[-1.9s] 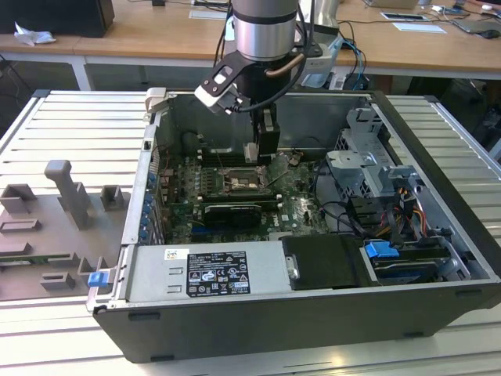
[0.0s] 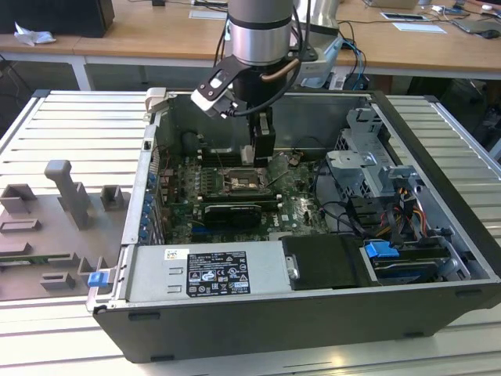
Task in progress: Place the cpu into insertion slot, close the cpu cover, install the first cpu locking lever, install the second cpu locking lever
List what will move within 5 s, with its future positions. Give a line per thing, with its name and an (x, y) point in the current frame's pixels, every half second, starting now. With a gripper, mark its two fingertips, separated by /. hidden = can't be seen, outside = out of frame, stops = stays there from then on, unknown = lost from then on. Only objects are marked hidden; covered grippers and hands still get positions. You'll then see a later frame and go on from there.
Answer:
silver CPU chip: (254, 156) (254, 157) (253, 157) (253, 158) (250, 163) (247, 168) (246, 170) (245, 172) (244, 174) stops
gripper: (262, 180)/(258, 161) (262, 180)/(258, 162) (261, 181)/(257, 162) (261, 182)/(257, 164) (260, 183)/(256, 165) (255, 191)/(251, 172) (253, 194)/(249, 176) (250, 195)/(247, 177) (248, 197)/(245, 179) stops

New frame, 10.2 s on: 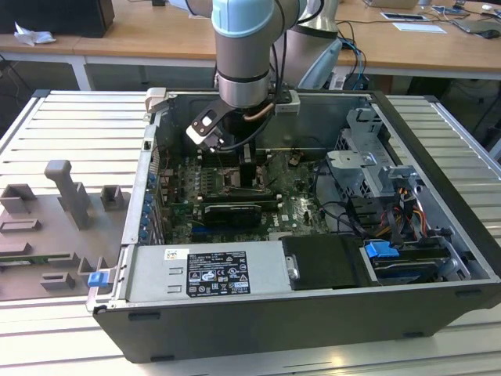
gripper: (248, 197)/(245, 177) (247, 187)/(247, 186) (247, 186)/(247, 186) (247, 185)/(247, 185) (252, 185)/(252, 185) (252, 183)/(252, 183) (253, 176)/(253, 175) (253, 167)/(253, 167) (262, 166)/(262, 166) (265, 166)/(265, 166) (267, 166)/(267, 166)

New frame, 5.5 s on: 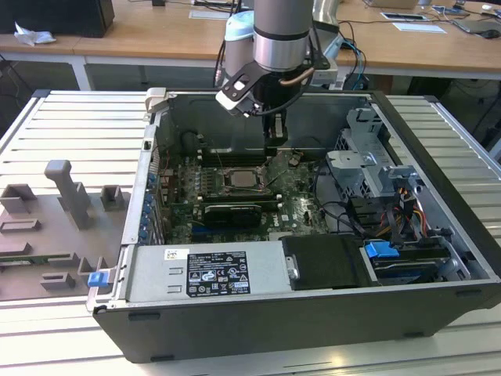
metal CPU socket cover: (275, 167) (275, 167) (275, 167) (275, 167) (275, 167) (275, 167) (273, 166) (271, 165) (269, 164) (267, 164) (262, 163)
gripper: (271, 166)/(271, 166) (281, 165)/(281, 165) (288, 166)/(288, 166) (294, 167)/(294, 166) (297, 167)/(297, 167) (297, 170)/(297, 170) (292, 171)/(292, 171) (290, 171)/(290, 171) (288, 171)/(288, 171) (284, 171)/(284, 171) (279, 172)/(279, 172)

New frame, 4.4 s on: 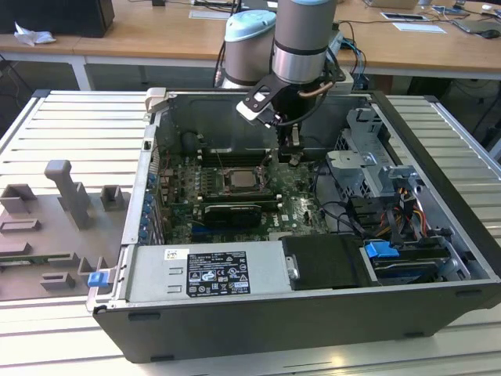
metal CPU socket cover: (268, 164) (263, 163) (258, 165) (251, 171) (245, 177) stops
gripper: (285, 171)/(285, 171) (280, 172)/(280, 172) (271, 173)/(271, 173) (262, 176)/(262, 175) (257, 178)/(257, 178) (253, 178)/(253, 178) (249, 179)/(249, 178) (247, 179)/(247, 178) (247, 178)/(247, 178) (247, 176)/(247, 175) (248, 161)/(248, 160)

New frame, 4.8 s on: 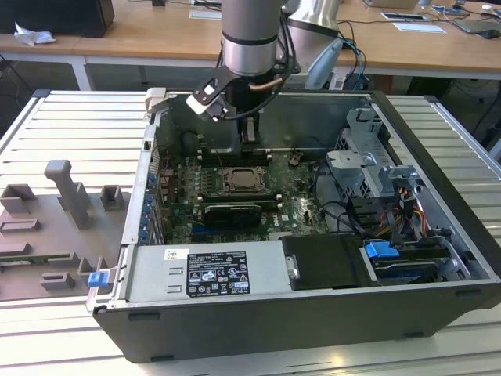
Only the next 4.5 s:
gripper: (247, 170)/(247, 170) (248, 157)/(248, 157) (248, 157)/(248, 156) stops

